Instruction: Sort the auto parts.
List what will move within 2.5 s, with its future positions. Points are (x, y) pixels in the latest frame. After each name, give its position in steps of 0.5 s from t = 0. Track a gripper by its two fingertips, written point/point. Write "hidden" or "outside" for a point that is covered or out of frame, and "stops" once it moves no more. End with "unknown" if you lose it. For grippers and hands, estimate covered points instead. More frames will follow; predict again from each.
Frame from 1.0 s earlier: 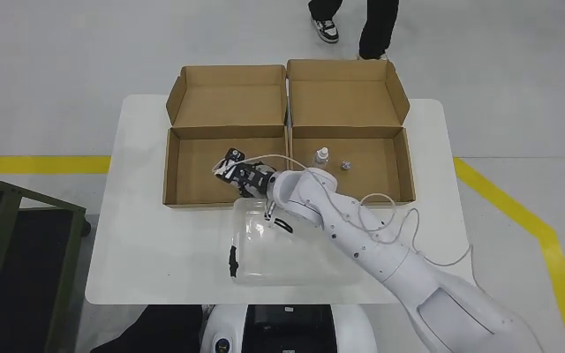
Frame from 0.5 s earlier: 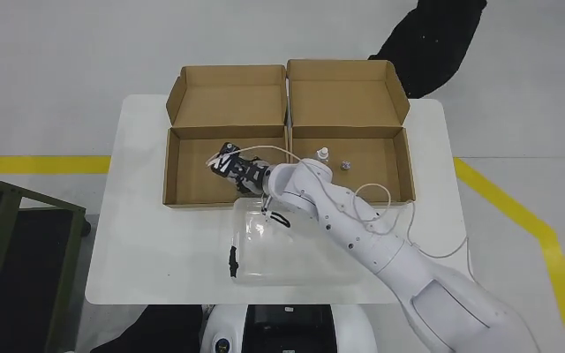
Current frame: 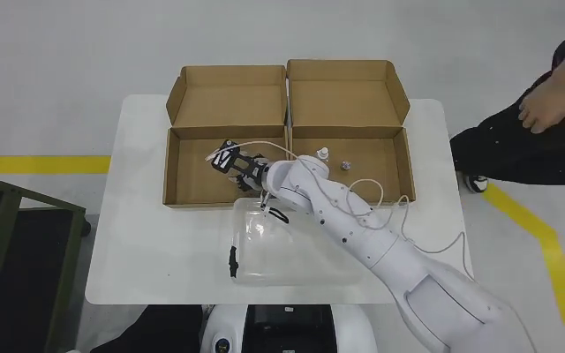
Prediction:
robot's right gripper: (229, 181)/(244, 157) (207, 190)/(234, 140) (232, 192)/(270, 132) (316, 189)/(370, 139) (368, 205)/(424, 168) (375, 208)/(429, 172)

